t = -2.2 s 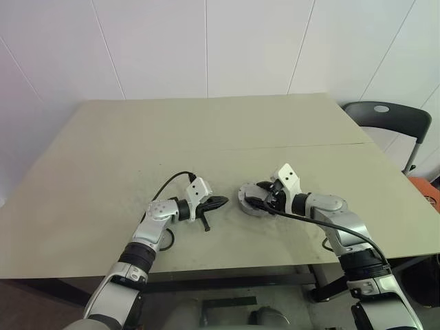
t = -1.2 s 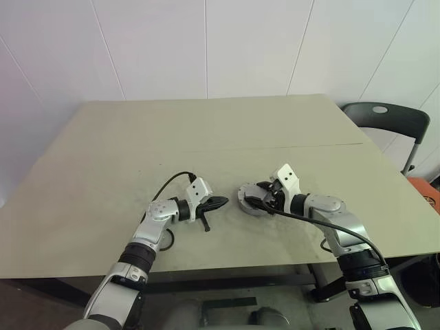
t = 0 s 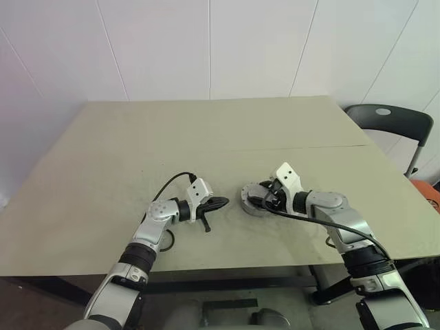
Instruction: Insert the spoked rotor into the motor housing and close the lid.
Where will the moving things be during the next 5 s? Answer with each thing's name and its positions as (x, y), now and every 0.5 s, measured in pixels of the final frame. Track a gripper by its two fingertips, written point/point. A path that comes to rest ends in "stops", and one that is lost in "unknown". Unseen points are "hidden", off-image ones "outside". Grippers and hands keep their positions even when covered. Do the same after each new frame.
round grey motor housing: (257, 200) (261, 201) (260, 202) (260, 204) (259, 204) (259, 204) (257, 203) (255, 201) (254, 200) (253, 194) (256, 181)
round grey motor lid: (257, 197) (261, 198) (260, 199) (260, 200) (259, 200) (259, 199) (258, 198) (255, 196) (254, 195) (253, 189) (256, 175)
left gripper: (230, 199)/(228, 201) (231, 197)/(230, 199) (244, 194)/(242, 196) (252, 195)/(251, 197) (258, 196)/(256, 198) (256, 195)/(254, 197) (254, 195)/(252, 197) (251, 192)/(248, 195) (247, 182)/(245, 185) (237, 164)/(235, 168) (225, 155)/(224, 160)
right gripper: (247, 198)/(258, 183) (251, 200)/(263, 185) (250, 201)/(263, 187) (249, 202)/(264, 189) (253, 204)/(267, 193) (264, 205)/(270, 204) (264, 198)/(272, 207) (268, 196)/(273, 204) (267, 194)/(272, 202) (267, 188)/(271, 197) (270, 175)/(273, 186)

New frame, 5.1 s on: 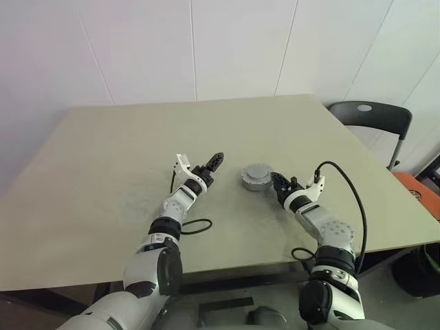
round grey motor housing: (257, 178) (250, 171) (246, 167) (245, 168) (243, 170) (239, 165) (215, 157) (178, 160) (157, 167) (147, 171) (154, 169)
round grey motor lid: (257, 173) (251, 166) (246, 162) (245, 163) (243, 166) (239, 161) (215, 153) (178, 157) (157, 164) (147, 168) (154, 164)
left gripper: (223, 153)/(221, 159) (229, 151)/(227, 163) (234, 149)/(230, 167) (237, 154)/(232, 171) (243, 161)/(237, 176) (239, 156)/(233, 172) (211, 148)/(209, 164) (176, 151)/(177, 166) (156, 156)/(158, 171) (144, 158)/(150, 172) (130, 160)/(142, 171)
right gripper: (271, 173)/(273, 184) (264, 167)/(265, 180) (261, 163)/(261, 177) (260, 161)/(259, 176) (258, 162)/(258, 177) (259, 157)/(259, 172) (261, 154)/(260, 166) (258, 155)/(259, 166) (258, 156)/(258, 167) (257, 157)/(257, 167) (254, 159)/(255, 168)

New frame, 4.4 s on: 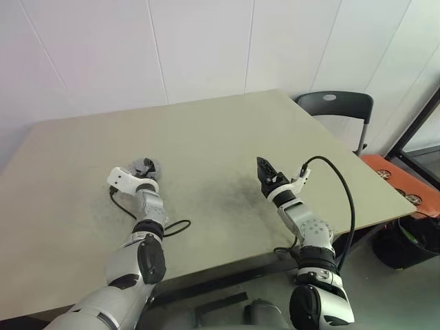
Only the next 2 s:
left gripper: (146, 158)/(151, 172) (133, 160)/(144, 171) (161, 144)/(184, 144) (181, 153)/(199, 166) (188, 155)/(206, 171)
right gripper: (257, 157)/(258, 167) (254, 158)/(256, 168) (256, 153)/(256, 159) (256, 167)/(276, 158) (252, 175)/(270, 163)

